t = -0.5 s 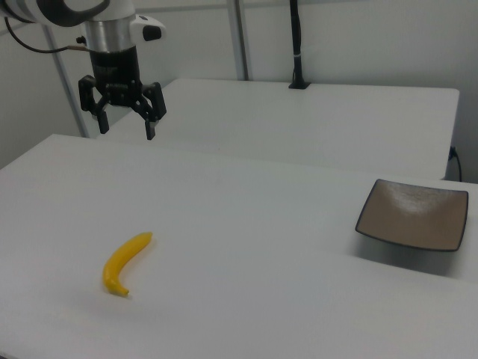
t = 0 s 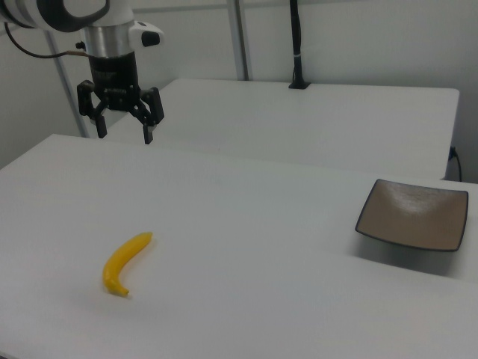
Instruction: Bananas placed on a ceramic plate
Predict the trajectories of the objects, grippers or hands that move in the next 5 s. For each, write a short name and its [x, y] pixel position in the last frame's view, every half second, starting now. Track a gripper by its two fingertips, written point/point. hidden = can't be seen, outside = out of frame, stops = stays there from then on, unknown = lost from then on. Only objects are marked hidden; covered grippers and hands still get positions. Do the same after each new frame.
yellow banana: [120, 260] [120, 260] [120, 260] [120, 260] [120, 260] [122, 260] [127, 260] [135, 235] [143, 200] [183, 178] [247, 174]
gripper: [148, 141]/[106, 136] [130, 153]/[90, 151] [136, 182]/[100, 182] [144, 219]/[111, 220] [142, 245]/[111, 246] [139, 251]/[117, 250] [136, 252]/[125, 252] [143, 238]/[132, 238] [154, 191]/[143, 189] [186, 170]/[174, 168] [256, 165]/[243, 162]

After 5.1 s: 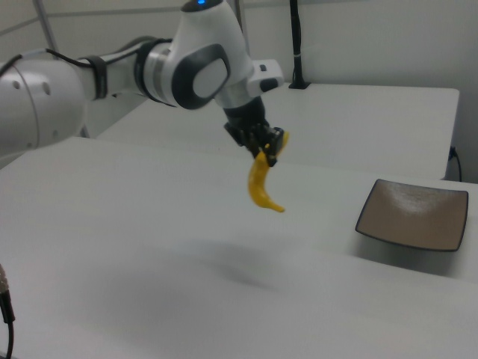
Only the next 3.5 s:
yellow banana: [260, 173] [304, 183] [348, 192] [385, 201] [394, 207] [402, 212] [409, 216] [409, 216]
gripper: [271, 163]/[259, 160] [344, 162]/[332, 158] [379, 176]/[366, 173] [391, 183]/[376, 179] [397, 182]/[367, 174] [366, 156]/[334, 148] [262, 123]/[229, 117] [154, 108]/[118, 103]

